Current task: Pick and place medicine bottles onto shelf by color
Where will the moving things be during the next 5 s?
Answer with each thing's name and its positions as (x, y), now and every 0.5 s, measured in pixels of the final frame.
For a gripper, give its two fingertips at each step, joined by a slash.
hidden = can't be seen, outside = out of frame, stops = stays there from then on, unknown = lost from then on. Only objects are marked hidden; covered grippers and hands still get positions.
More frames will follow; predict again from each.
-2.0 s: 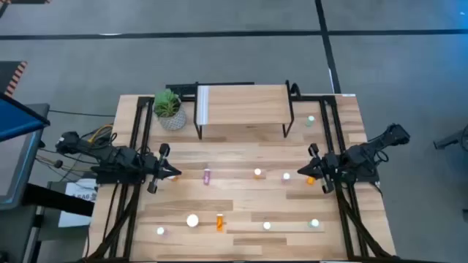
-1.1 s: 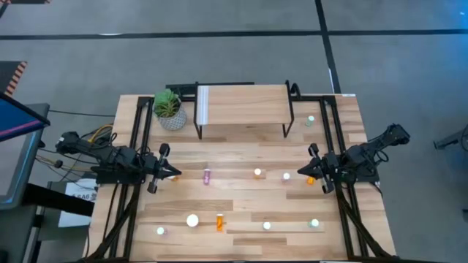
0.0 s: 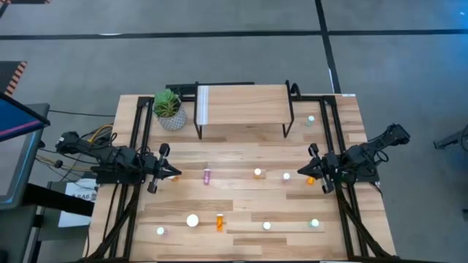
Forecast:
robot's left gripper: (181, 174)/(181, 174) (181, 174)/(181, 174) (181, 174)/(181, 174) (181, 173)/(181, 173) (180, 167)/(180, 167) (184, 158)/(184, 158) (186, 160)/(186, 167) (174, 164)/(175, 174) (171, 167)/(172, 180) stops

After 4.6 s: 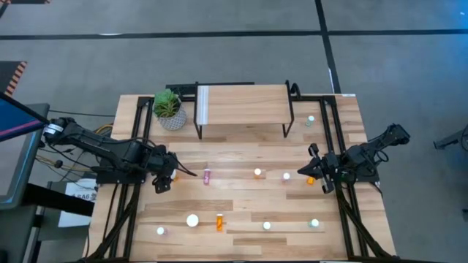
large orange pill bottle: (172, 175) (175, 178) (178, 180) (181, 183) (183, 182) (185, 182) (186, 180) (191, 158) (202, 104) (211, 86) (214, 84)
robot's left gripper: (171, 168)/(172, 180) (170, 169)/(172, 181) (170, 169)/(171, 182) (169, 169)/(170, 181) (183, 173)/(185, 184) (181, 177)/(185, 188) (182, 178)/(185, 184) (195, 156)/(198, 162) (204, 96)/(210, 101) (211, 85)/(218, 88) (217, 82)/(224, 84)

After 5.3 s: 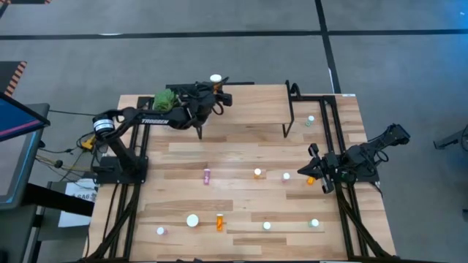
large orange pill bottle: (216, 83) (212, 85) (210, 86) (211, 85) (213, 85) (214, 86) (216, 89) (217, 92) (218, 93) stops
robot's left gripper: (213, 83)/(221, 85) (211, 85)/(218, 85) (208, 86)/(215, 86) (210, 84)/(217, 84) (213, 87)/(221, 87) (212, 88)/(219, 88) (210, 89)/(220, 89) (212, 91)/(222, 91) (213, 92)/(223, 93) stops

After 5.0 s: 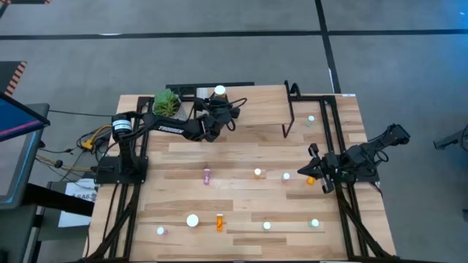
robot's left gripper: (215, 93)/(225, 96) (215, 94)/(224, 98) (214, 97)/(223, 101) (209, 96)/(221, 102) (210, 97)/(222, 105) (223, 139)/(224, 149) (206, 138)/(207, 140) (204, 131)/(204, 132) (201, 125)/(202, 126) (205, 133)/(205, 134) (217, 159)/(217, 161)

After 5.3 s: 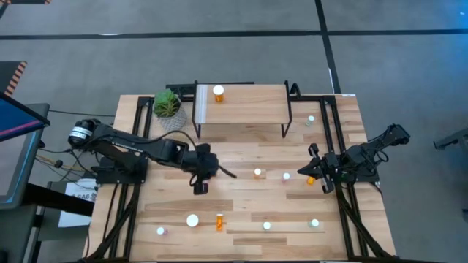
large orange pill bottle: (193, 221) (193, 221) (193, 221) hidden hidden hidden (212, 208) stops
robot's left gripper: (216, 175)/(215, 176) (199, 196)/(198, 205) (196, 203)/(194, 217) (196, 210)/(192, 224) (196, 211)/(192, 226) (196, 209)/(193, 226) (202, 198)/(199, 215) (212, 181)/(209, 198) (213, 155)/(213, 174) (203, 129)/(209, 148) (206, 125)/(213, 143)
robot's right gripper: (298, 173)/(297, 171) (298, 173)/(297, 171) (298, 173)/(297, 171) (298, 173)/(297, 171) (298, 173)/(297, 171) (298, 173)/(297, 171) (298, 173)/(297, 171) (298, 173)/(297, 171) (299, 172)/(298, 170) (304, 148)/(304, 147) (310, 125)/(311, 125)

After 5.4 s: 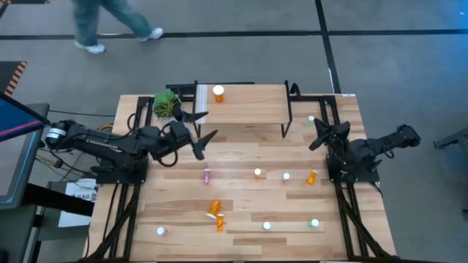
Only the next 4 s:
small green pill bottle: (310, 121) (310, 121) (310, 121) (310, 121) (310, 121) hidden hidden hidden (288, 82)
robot's right gripper: (314, 118)/(315, 118) (307, 121)/(308, 120) (314, 119)/(315, 119) (310, 119)/(315, 118) (305, 117)/(315, 117) (305, 119)/(313, 119) (304, 118)/(309, 118) (306, 103)/(311, 102) (288, 82)/(293, 80)

